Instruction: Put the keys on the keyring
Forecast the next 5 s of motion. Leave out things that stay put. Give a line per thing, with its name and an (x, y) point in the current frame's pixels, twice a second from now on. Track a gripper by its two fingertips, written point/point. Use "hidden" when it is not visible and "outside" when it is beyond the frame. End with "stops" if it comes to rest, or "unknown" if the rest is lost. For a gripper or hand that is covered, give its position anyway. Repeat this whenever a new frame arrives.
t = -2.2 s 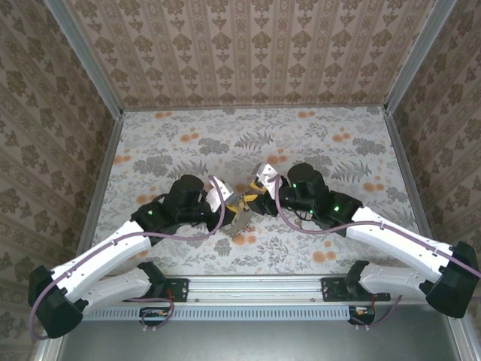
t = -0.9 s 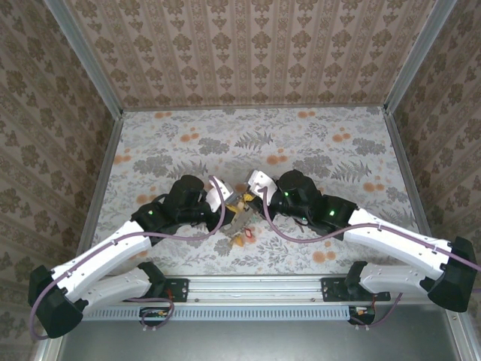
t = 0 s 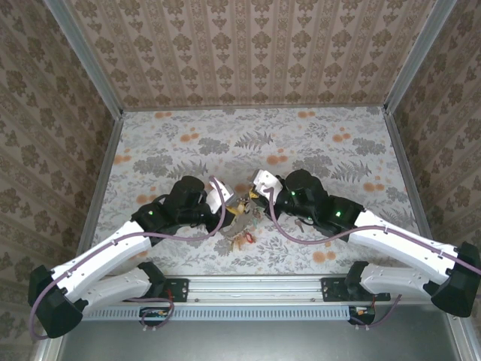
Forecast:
metal keyring holder with tagged keys: (240, 223) (240, 224) (240, 226) (243, 223) (249, 223) (251, 224) (247, 226) (246, 232) (248, 235) (249, 227) (252, 221)
robot's left gripper: (236, 214)/(236, 214) (238, 207)/(243, 216) (237, 197)/(241, 204) (244, 197)/(246, 202) (246, 199)/(246, 199) (244, 200)/(244, 200) (243, 215)/(243, 215) (242, 216)/(242, 216) (242, 216)/(242, 216) (239, 204)/(241, 210) (247, 192)/(249, 199)
robot's right gripper: (251, 192)/(252, 191) (255, 192)/(255, 191) (250, 197)/(250, 197) (246, 195)/(246, 195) (246, 194)/(247, 194) (251, 206)/(255, 191) (252, 208)/(255, 196) (248, 218)/(248, 209) (245, 214)/(245, 214) (252, 206)/(252, 205) (253, 195)/(253, 194)

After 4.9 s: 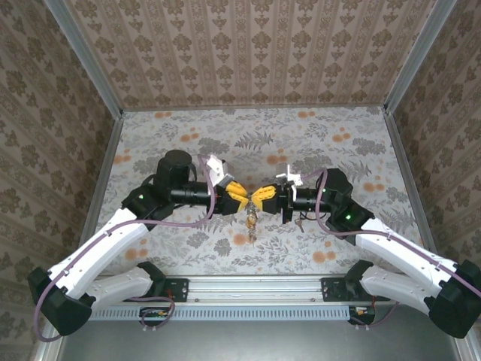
metal keyring holder with tagged keys: (252, 221) (253, 218) (254, 216) (253, 215) (256, 214) (254, 213) (253, 212) (255, 212) (250, 218) (246, 222) (246, 221)
robot's left gripper: (246, 195)/(247, 202) (249, 190)/(250, 197) (247, 188)/(248, 195) (252, 188)/(252, 192) (254, 187)/(254, 189) (253, 186)/(253, 188) (251, 185)/(251, 187) (252, 187)/(252, 187) (247, 196)/(247, 196) stops
robot's right gripper: (252, 198)/(252, 197) (254, 189)/(255, 189) (255, 188)/(255, 187) (254, 188)/(254, 187) (255, 185)/(255, 184) (255, 184)/(255, 184) (254, 185)/(254, 185) (254, 187)/(255, 185) (272, 195)/(274, 185) (259, 199)/(260, 192) (255, 202)/(256, 196)

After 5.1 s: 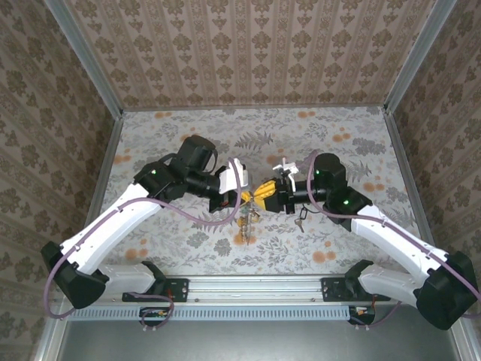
metal keyring holder with tagged keys: (247, 221) (252, 223) (255, 226) (250, 224) (254, 223) (253, 219) (253, 216) (258, 215) (251, 216) (251, 215) (244, 215)
robot's left gripper: (249, 199)/(249, 199) (248, 203)/(248, 203) (248, 204)/(248, 204) (250, 200)/(250, 200) (251, 194)/(252, 199) (252, 193)/(252, 198) (249, 189)/(249, 193) (250, 190)/(250, 194) (253, 192)/(253, 194) (253, 193)/(253, 193) (243, 196)/(243, 196)
robot's right gripper: (254, 200)/(255, 195) (250, 202)/(250, 202) (250, 205)/(250, 204) (252, 201)/(252, 200) (253, 197)/(253, 197) (255, 192)/(255, 191) (256, 190)/(256, 189) (257, 190)/(256, 189) (257, 189)/(257, 189) (257, 190)/(257, 189) (272, 192)/(288, 176)

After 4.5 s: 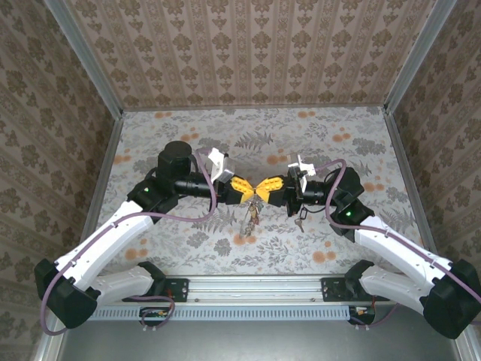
metal keyring holder with tagged keys: (251, 215) (244, 215) (242, 214) (246, 212) (247, 210) (243, 210) (244, 208) (247, 210) (244, 214) stops
key with black tag: (301, 220) (301, 220) (301, 220) (301, 220) (301, 220) (301, 220) (302, 218) (282, 197) (257, 194) (250, 195) (247, 195)
robot's left gripper: (253, 193)/(253, 193) (243, 196)/(243, 196) (240, 195)/(240, 195) (239, 191)/(239, 191) (239, 189)/(239, 189) (238, 188)/(238, 188) (238, 188)/(238, 188) (239, 190)/(239, 190) (240, 193)/(240, 193) stops
robot's right gripper: (257, 190)/(257, 189) (271, 192)/(287, 175) (288, 211)/(310, 210) (296, 223)/(310, 223) (294, 217)/(304, 217) (298, 217)/(302, 217) (300, 215)/(300, 215) (285, 190)/(285, 189) (257, 186)/(257, 185) (247, 190)/(247, 190) (247, 187)/(247, 187)

